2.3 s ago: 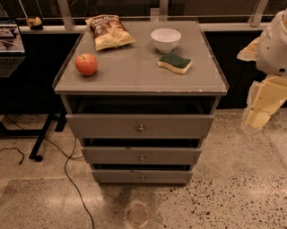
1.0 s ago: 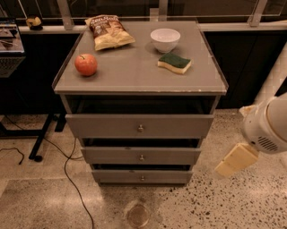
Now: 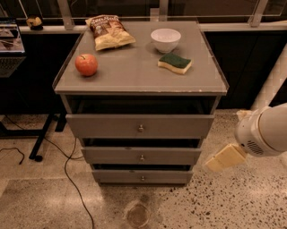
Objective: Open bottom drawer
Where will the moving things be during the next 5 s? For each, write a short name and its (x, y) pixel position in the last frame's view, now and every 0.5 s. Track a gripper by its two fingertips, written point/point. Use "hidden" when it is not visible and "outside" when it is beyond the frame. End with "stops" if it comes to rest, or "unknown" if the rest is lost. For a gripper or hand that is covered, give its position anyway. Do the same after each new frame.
robot gripper with yellow fingers: (204, 168)/(237, 113) (193, 172)/(234, 127) (184, 174)/(230, 142) (183, 172)/(222, 148) (187, 168)/(216, 151) (195, 163)/(212, 154) (198, 167)/(212, 162) (200, 177)/(209, 174) (201, 187)/(207, 186) (191, 189)/(196, 186) (180, 190)/(186, 187)

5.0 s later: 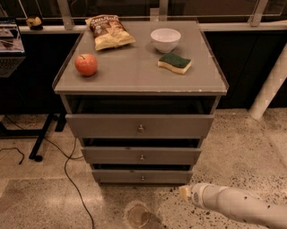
robot gripper with yellow fingers: (180, 190)/(186, 187) (180, 189)/(185, 186) (179, 188)/(185, 186) (179, 186)/(184, 184) (178, 184)/(183, 182) (178, 182)/(183, 180) (176, 181)/(181, 180) (175, 180)/(180, 179) (174, 178)/(178, 177) (172, 175)/(176, 174) (170, 173)/(174, 171)

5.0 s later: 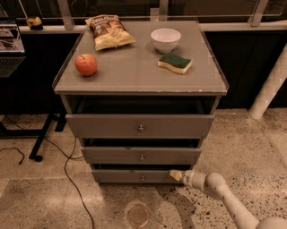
gray bottom drawer: (142, 173) (142, 173) (142, 173) (142, 173) (142, 173) (142, 173) (142, 174) (142, 175) (142, 176) (142, 176) (142, 178)

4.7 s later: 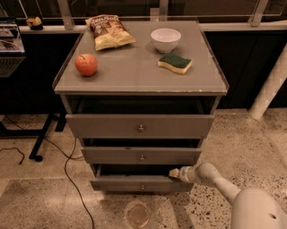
gray bottom drawer: (142, 177) (142, 179) (142, 181) (142, 182) (142, 183) (142, 185) (142, 187) (142, 190) (142, 194) (142, 197) (142, 197)
robot gripper with yellow fingers: (170, 174)/(173, 171) (172, 177)/(176, 175) (174, 181)/(178, 178) (173, 183)/(177, 180) (172, 185)/(176, 182) (172, 188)/(176, 184) (175, 192)/(179, 189) (169, 196)/(173, 192) (169, 203)/(173, 199) (170, 207)/(174, 203) (171, 207)/(175, 203)

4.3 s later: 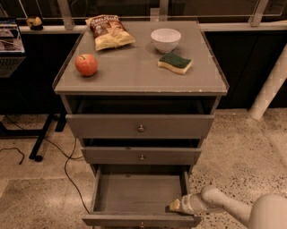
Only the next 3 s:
robot gripper with yellow fingers: (170, 208)/(174, 204) (171, 207)/(175, 203) (172, 207)/(176, 203) (170, 205)/(177, 204) (166, 199)/(174, 206) (165, 199)/(173, 208) (165, 201)/(173, 212)

